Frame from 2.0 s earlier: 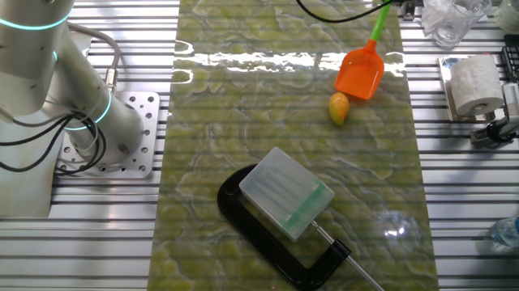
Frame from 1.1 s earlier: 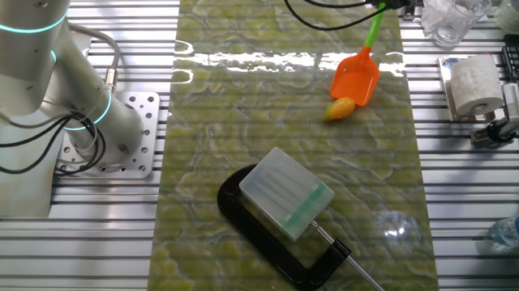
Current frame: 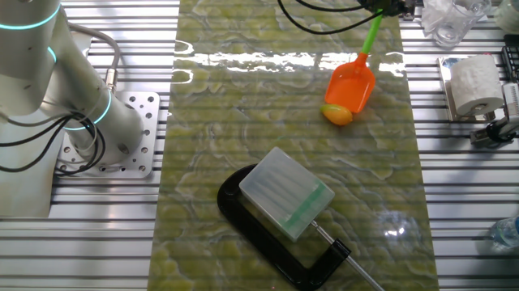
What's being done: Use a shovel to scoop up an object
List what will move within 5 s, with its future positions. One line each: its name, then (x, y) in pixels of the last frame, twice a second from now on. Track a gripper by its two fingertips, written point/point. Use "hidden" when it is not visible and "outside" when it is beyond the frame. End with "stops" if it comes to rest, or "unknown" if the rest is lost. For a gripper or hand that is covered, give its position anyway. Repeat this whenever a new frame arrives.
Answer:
orange toy shovel with green handle: (360, 61) (357, 62) (361, 65) (363, 67) (364, 68) (365, 71) (364, 73) (365, 75) (364, 77) (363, 79) (360, 82)
yellow toy mango: (337, 114) (336, 115) (336, 116) (336, 116) (336, 115) (337, 114) (337, 117) (336, 118) (328, 126) (319, 135) (321, 135)
gripper: (376, 14)/(382, 16) (377, 16)/(383, 19) (382, 20)/(387, 22) (384, 22)/(390, 25) (388, 25)/(393, 27) (389, 27)/(394, 29) (389, 28)/(394, 31) (389, 30)/(394, 33) (389, 31)/(394, 34) (388, 35)/(393, 38) (383, 40)/(388, 43)

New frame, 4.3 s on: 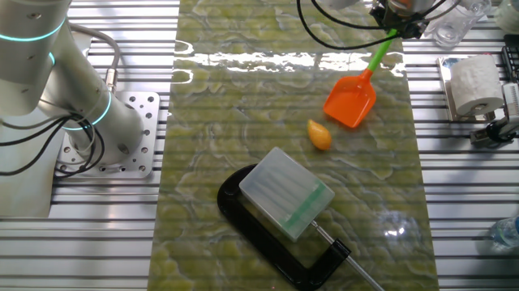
orange toy shovel with green handle: (364, 78) (361, 81) (358, 85) (356, 88) (354, 90) (351, 93) (348, 96) (346, 98) (344, 100) (341, 102) (337, 105)
yellow toy mango: (319, 135) (320, 135) (322, 135) (323, 135) (322, 136) (321, 139) (320, 140) (316, 146) (308, 157) stops
gripper: (389, 34)/(394, 36) (385, 38)/(390, 41) (380, 41)/(386, 44) (379, 44)/(384, 46) (376, 46)/(382, 48) (373, 49)/(378, 52) (370, 51)/(375, 54) (368, 52)/(374, 54) (367, 54)/(373, 56) (362, 57)/(367, 59) (357, 60)/(363, 62)

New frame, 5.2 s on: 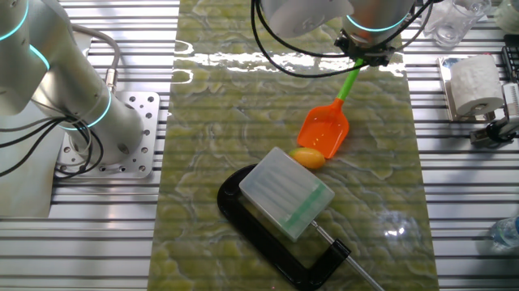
orange toy shovel with green handle: (337, 106) (335, 109) (334, 112) (332, 113) (330, 116) (327, 120) (324, 122) (322, 122) stops
yellow toy mango: (307, 158) (307, 158) (306, 159) (305, 161) (304, 164) (304, 165) (302, 162) (300, 160) (298, 157) (296, 154) (307, 140)
gripper: (357, 60)/(363, 63) (355, 62)/(361, 64) (354, 65)/(360, 67) (352, 66)/(358, 68) (350, 67)/(356, 70) (347, 70)/(353, 72) (343, 73)/(349, 75) stops

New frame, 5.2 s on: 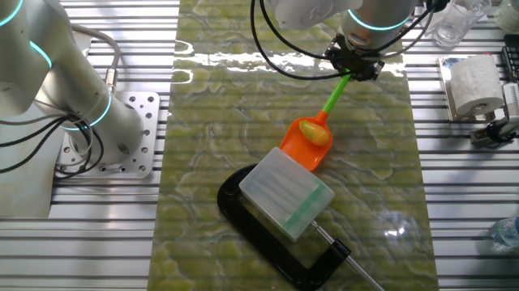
orange toy shovel with green handle: (320, 118) (322, 106) (322, 93) (315, 81) (319, 68) (331, 66) (340, 58) (337, 53) (322, 51) (303, 49) (300, 48)
yellow toy mango: (315, 133) (317, 122) (315, 109) (307, 95) (312, 82) (327, 82) (341, 76) (339, 70) (321, 69) (298, 65) (295, 63)
gripper: (344, 75)/(350, 77) (349, 63)/(354, 66) (350, 51)/(355, 55) (351, 43)/(356, 46) (352, 32)/(357, 35) (351, 25)/(357, 27) (349, 14)/(355, 15) (341, 6)/(347, 7) (334, 10)/(339, 12) (330, 12)/(334, 15) (329, 14)/(334, 17)

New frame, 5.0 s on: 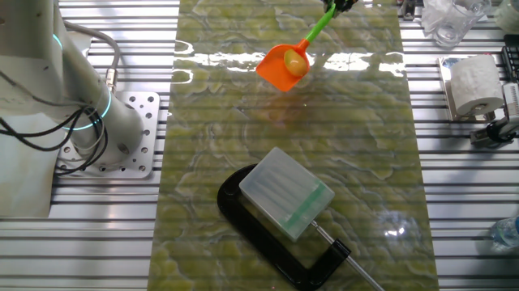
orange toy shovel with green handle: (300, 48) (302, 52) (304, 56) (304, 59) (303, 59) (302, 61) stops
yellow toy mango: (295, 63) (297, 66) (299, 70) (298, 72) (297, 73) (297, 74) stops
gripper: (329, 14)/(334, 16) (330, 18)/(335, 20) (331, 23)/(336, 25) (331, 26)/(336, 29) (331, 27)/(336, 29) (331, 29)/(335, 32) (330, 32)/(334, 34) stops

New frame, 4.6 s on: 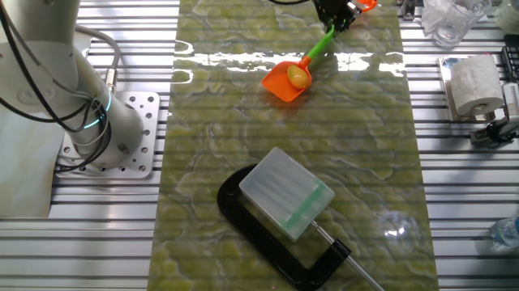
gripper: (329, 34)/(334, 36) (330, 34)/(334, 36) (329, 33)/(335, 36) (331, 27)/(336, 30) (334, 22)/(334, 22) (330, 28)/(330, 28) (348, 41)/(348, 41) (356, 52)/(356, 52) (345, 52)/(345, 52) stops

